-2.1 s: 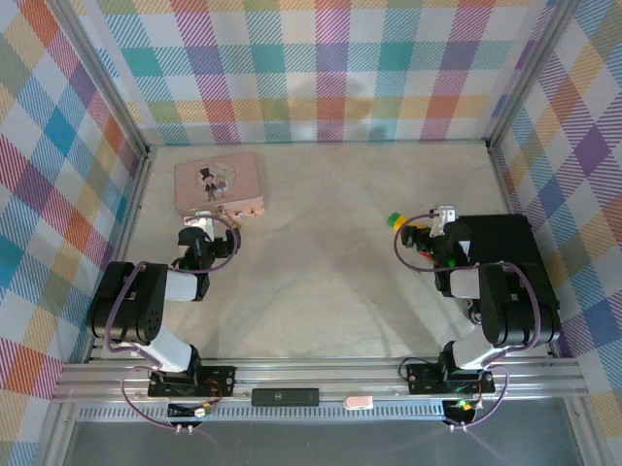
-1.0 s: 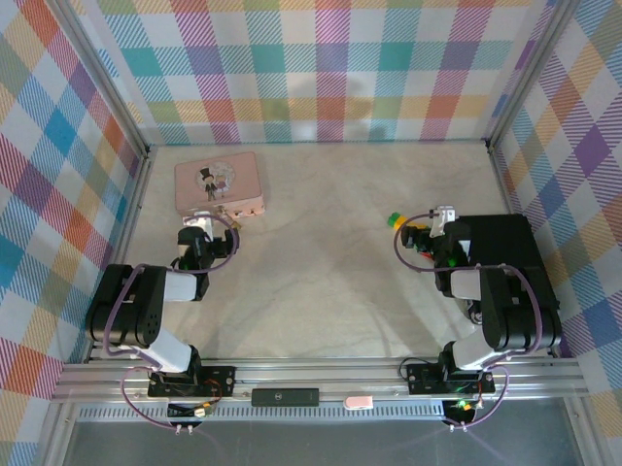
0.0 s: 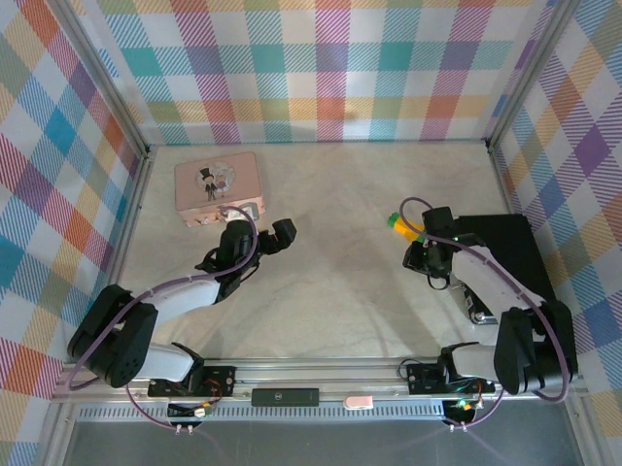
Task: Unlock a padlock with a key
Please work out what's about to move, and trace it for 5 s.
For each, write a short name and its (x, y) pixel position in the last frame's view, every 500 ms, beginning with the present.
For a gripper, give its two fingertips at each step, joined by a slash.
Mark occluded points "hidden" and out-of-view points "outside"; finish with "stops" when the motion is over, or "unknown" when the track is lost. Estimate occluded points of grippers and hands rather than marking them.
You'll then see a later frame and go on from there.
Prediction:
small silver key: (415, 269) (415, 269) (415, 269) (396, 257) (377, 244) (357, 227) (347, 232) (343, 234) (345, 236) (340, 228) (336, 232)
robot's left gripper: (259, 226)/(287, 218) (260, 228)/(287, 219) (250, 223)/(278, 213) (253, 225)/(281, 215) (290, 227)/(308, 217) (335, 235)/(338, 219) (345, 240)/(343, 223) (349, 229)/(347, 218) (348, 223)/(348, 223) (338, 212)/(338, 212) (334, 210)/(334, 210)
robot's right gripper: (414, 261)/(427, 264) (422, 262)/(429, 264) (419, 264)/(425, 266) (418, 264)/(419, 264) (387, 244)/(387, 244) (361, 219)/(361, 220) (351, 223)/(351, 223) (349, 226)/(349, 226) (350, 228)/(351, 228) (350, 216)/(361, 221) (338, 228)/(342, 231)

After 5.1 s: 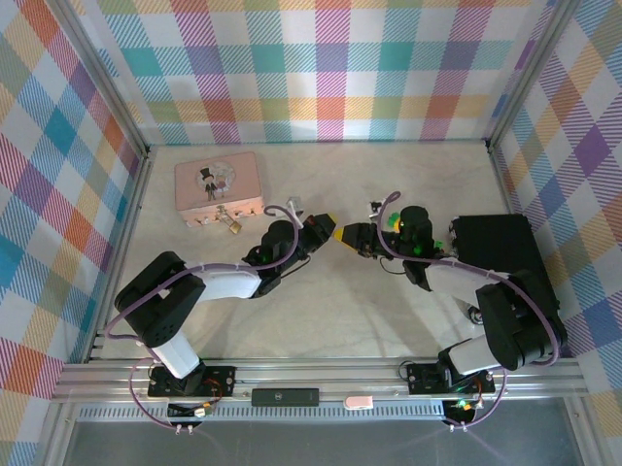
small silver key: (335, 233) (334, 227) (329, 222) (327, 221) (336, 228) (338, 225) (334, 223) (333, 226) stops
robot's left gripper: (331, 212)/(332, 212) (331, 206)/(331, 206) (331, 207)/(331, 206) (302, 215)/(308, 204) (313, 217)/(319, 204) (324, 220)/(327, 208) (328, 221)/(330, 211) (327, 222)/(330, 210) (332, 221)/(335, 207) (333, 217)/(334, 216) (334, 213)/(334, 212)
robot's right gripper: (337, 230)/(340, 233) (335, 224)/(336, 226) (334, 224)/(334, 224) (334, 212)/(335, 212) (347, 229)/(347, 229) (346, 221)/(346, 220) (340, 223)/(340, 223) (346, 224)/(346, 224) (343, 232)/(343, 231) (341, 229)/(342, 229) (338, 225)/(352, 217)

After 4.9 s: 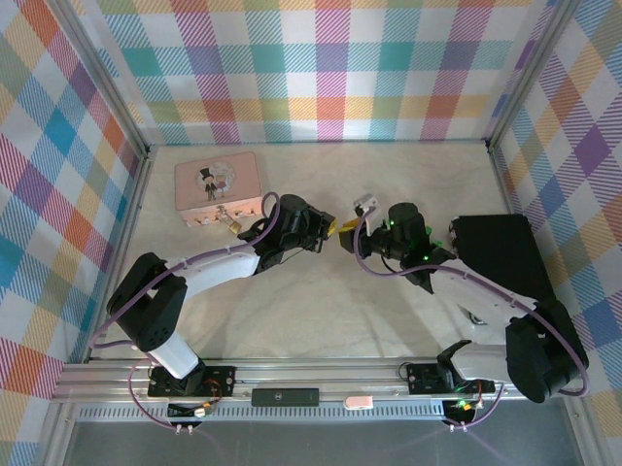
small silver key: (334, 230) (332, 219) (329, 207) (329, 203) (329, 202) (329, 202) (327, 206) (330, 214) (333, 222) stops
robot's left gripper: (334, 217)/(334, 216) (330, 190)/(330, 190) (323, 180)/(323, 180) (325, 181)/(325, 181) (326, 182)/(326, 182) (326, 182)/(326, 182) (318, 186)/(322, 186) (248, 194)/(261, 184) (200, 230)/(221, 216) (217, 230)/(232, 223) (222, 224)/(232, 219)
robot's right gripper: (340, 228)/(347, 223) (343, 213)/(369, 212) (342, 207)/(351, 210) (333, 202)/(337, 202) (334, 201)/(337, 200) (332, 201)/(334, 201) (333, 203)/(333, 203) (341, 220)/(341, 220) (341, 224)/(341, 224) (344, 224)/(344, 224) (347, 225)/(347, 225)

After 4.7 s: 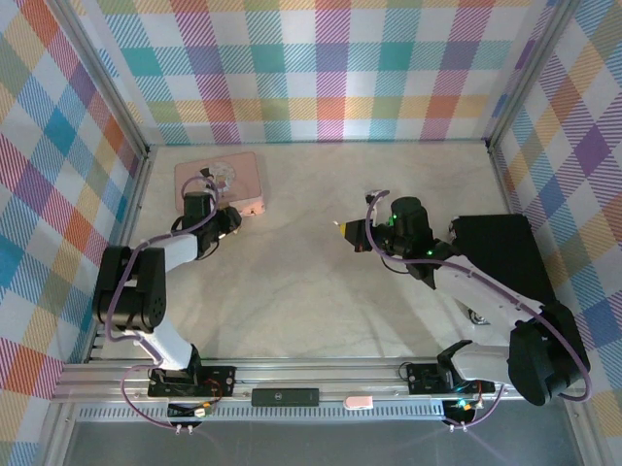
pink tin case: (220, 187) (218, 187) (220, 189) (244, 193) (282, 190) (289, 186) stops
brass padlock: (231, 224) hidden hidden (260, 230) (297, 230) (305, 229) stops
small silver key: (336, 223) (337, 223) (339, 225) (336, 237) (324, 250) (320, 247) (318, 240) (316, 236) stops
robot's left gripper: (220, 218)/(232, 212) (222, 225)/(233, 218) (233, 218)/(235, 217) (260, 222)/(261, 221) (299, 222)/(300, 221) (307, 220)/(307, 219) stops
robot's right gripper: (346, 224)/(346, 224) (347, 224)/(347, 224) (348, 223)/(348, 223) (345, 238)/(345, 238) (326, 252)/(326, 252) (328, 247)/(328, 247) (325, 238)/(325, 238) stops

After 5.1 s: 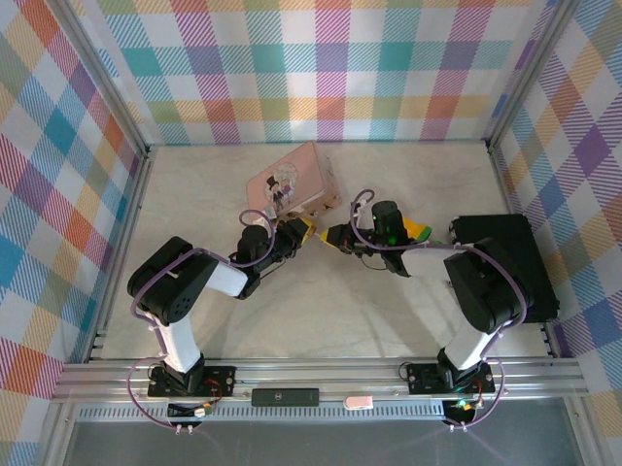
pink tin case: (294, 184) (294, 183) (295, 183) (296, 183) (296, 183) (301, 196) (297, 195) (294, 196) (294, 199) (300, 201) (309, 205)
robot's right gripper: (323, 234)/(323, 234) (322, 233)/(322, 233) (323, 228)/(323, 228) (321, 227)/(321, 227) (318, 228)/(318, 228) (316, 225)/(316, 225) (314, 222)/(314, 223) (313, 224)/(313, 225) (315, 223)/(315, 223) (322, 227)/(321, 232) (336, 238)/(340, 249)

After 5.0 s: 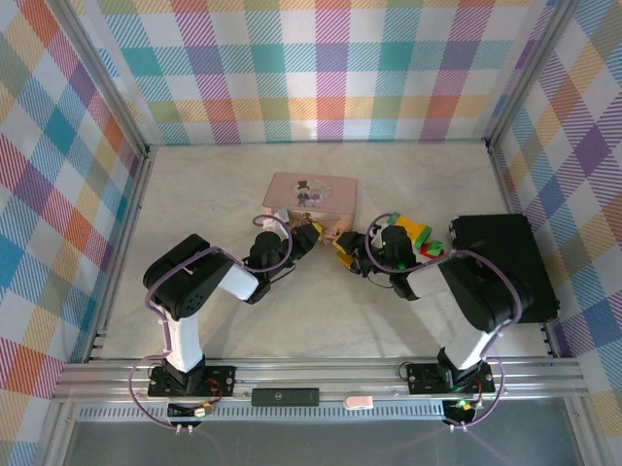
pink tin case: (309, 205) (311, 206) (312, 206) (312, 206) (312, 202) (313, 198) (315, 197) (317, 195) (315, 196) (314, 200) (312, 201)
brass padlock: (317, 232) (318, 240) (319, 246) hidden hidden (316, 243) (317, 242) hidden (324, 238) stops
small silver key: (322, 241) (322, 249) (321, 254) hidden hidden (320, 251) (319, 250) hidden (329, 243) stops
robot's left gripper: (317, 223)/(318, 223) (314, 233)/(315, 232) (306, 242)/(318, 232) (266, 236)/(279, 222) (267, 240)/(280, 228) (295, 236)/(310, 228) (310, 237)/(321, 233) (315, 236)/(320, 235) (326, 235)/(328, 233) stops
robot's right gripper: (336, 238)/(340, 249) (340, 228)/(353, 233) (335, 244)/(352, 243) (317, 243)/(334, 237) (327, 239)/(347, 233) (333, 228)/(354, 223) (357, 234)/(378, 234) (357, 231)/(378, 233) (356, 238)/(375, 242) (338, 246)/(347, 251) (330, 242)/(333, 245)

